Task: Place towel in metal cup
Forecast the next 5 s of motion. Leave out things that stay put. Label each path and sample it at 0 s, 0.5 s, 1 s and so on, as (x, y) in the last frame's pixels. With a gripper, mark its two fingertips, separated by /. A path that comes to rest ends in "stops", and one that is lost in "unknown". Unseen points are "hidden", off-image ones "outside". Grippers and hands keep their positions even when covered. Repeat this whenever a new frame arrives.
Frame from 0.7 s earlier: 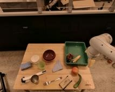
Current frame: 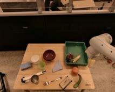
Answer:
robot's right gripper: (89, 67)/(86, 54) (89, 67)/(86, 54) (89, 67)/(86, 54) (89, 67)/(86, 54) (85, 69)/(82, 56) (80, 71)/(76, 58) (77, 71)/(73, 59) (74, 72)/(69, 60) (70, 73)/(65, 61) (68, 73)/(63, 62) (66, 73)/(61, 62)

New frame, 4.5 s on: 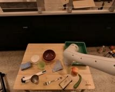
robot's right gripper: (68, 73)/(63, 62) (66, 73)/(61, 62) (65, 74)/(59, 63) (64, 74)/(58, 63) (63, 74)/(57, 63) (63, 74)/(57, 64) (62, 73)/(58, 66) (61, 72)/(58, 68) (61, 71)/(60, 69) (59, 70)/(58, 68) (59, 71)/(56, 66)

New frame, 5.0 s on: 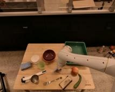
gray-blue towel: (58, 69) (56, 69) (53, 69) (51, 70) (48, 70) (46, 70) (44, 71) (41, 71) (40, 71) (40, 71) (39, 72)
robot's right gripper: (59, 71)/(56, 66) (57, 69)/(56, 68) (54, 69)/(53, 68) (51, 68)/(50, 68) (47, 68)/(47, 68) (43, 69)/(42, 68) (41, 69)/(41, 68) (38, 69)/(38, 68) (37, 69)/(36, 69) (36, 69)/(36, 69) (37, 70)/(36, 70)

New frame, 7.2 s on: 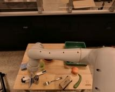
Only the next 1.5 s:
robot's right gripper: (31, 78)/(30, 78) (32, 79)/(31, 79) (33, 79)/(32, 79) (37, 80)/(31, 78)

